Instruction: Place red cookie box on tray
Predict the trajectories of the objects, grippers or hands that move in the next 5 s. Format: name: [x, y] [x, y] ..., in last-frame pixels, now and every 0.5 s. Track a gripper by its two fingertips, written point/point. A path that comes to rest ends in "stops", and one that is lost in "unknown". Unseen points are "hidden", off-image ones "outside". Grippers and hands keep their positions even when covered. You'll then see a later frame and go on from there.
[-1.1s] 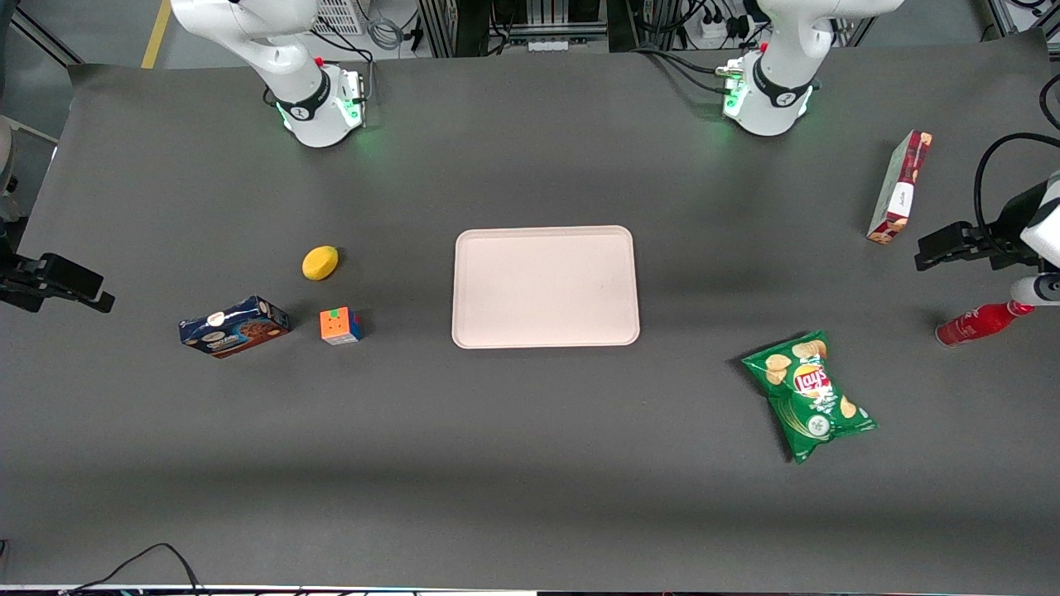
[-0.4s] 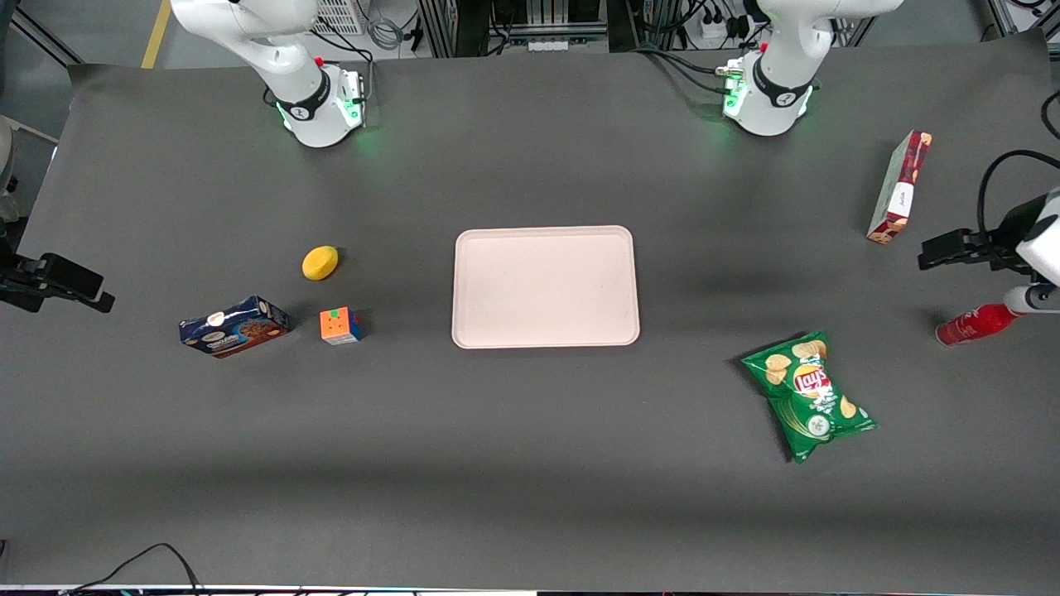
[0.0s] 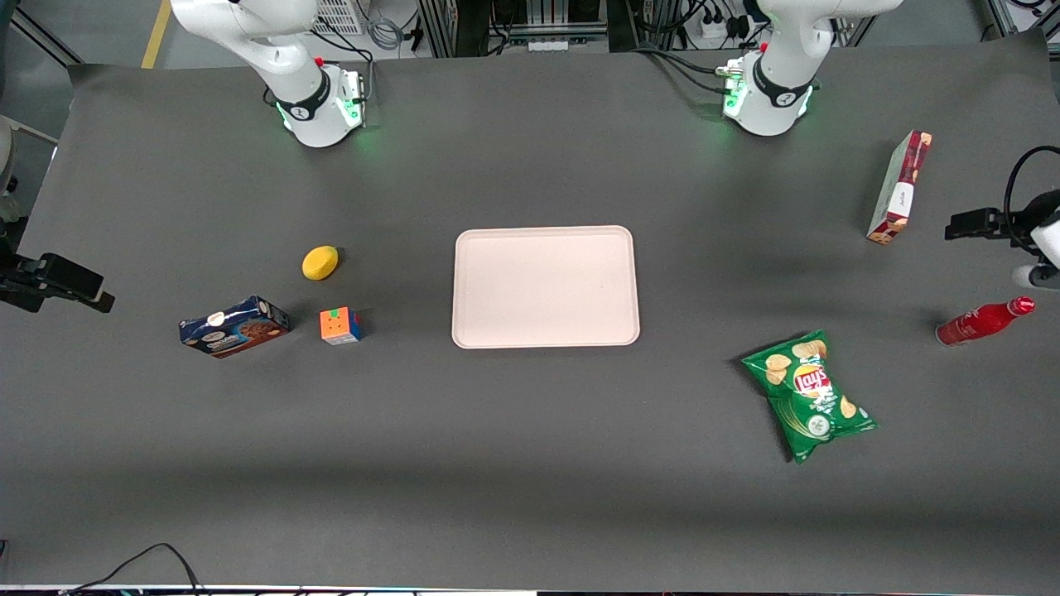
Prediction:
red cookie box: [899, 187] [899, 187] [899, 187] [899, 187] [902, 188] [906, 190] [876, 205] [813, 225] [697, 261] [648, 274] [628, 277]
gripper: [948, 233]/[1009, 240] [921, 202]/[973, 214] [892, 186]/[935, 200] [888, 167]/[928, 181] [891, 185]/[917, 194] [900, 191]/[909, 193] [915, 210]/[923, 212] [829, 232]/[838, 232] [680, 268]/[688, 267] [624, 288]/[631, 287] [608, 285]/[615, 285]

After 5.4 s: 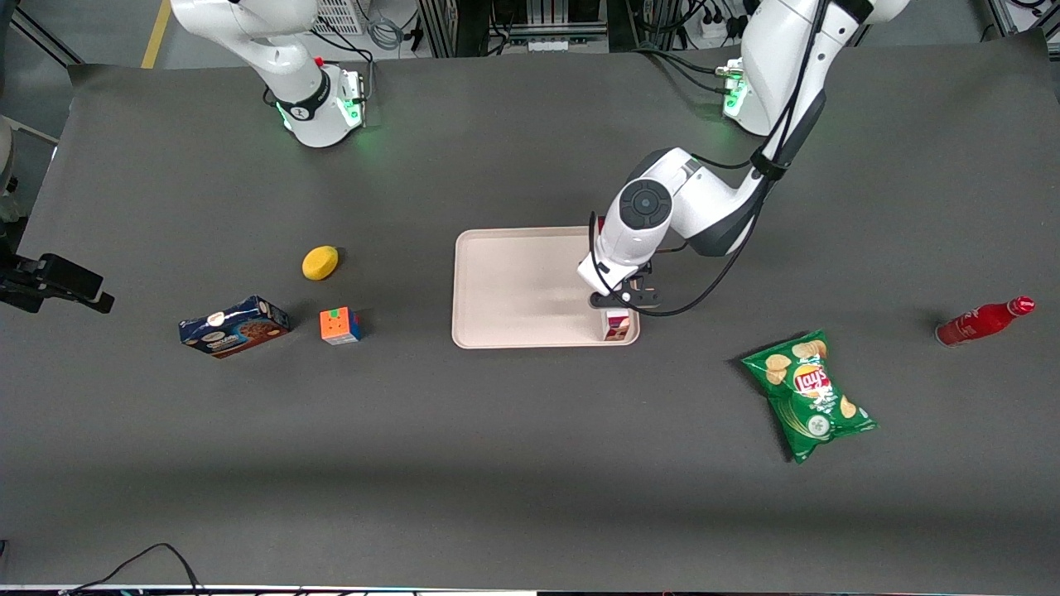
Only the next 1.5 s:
gripper: [604, 281]/[613, 281] [585, 289]/[626, 287] [654, 335]/[705, 332] [808, 306]/[872, 308]

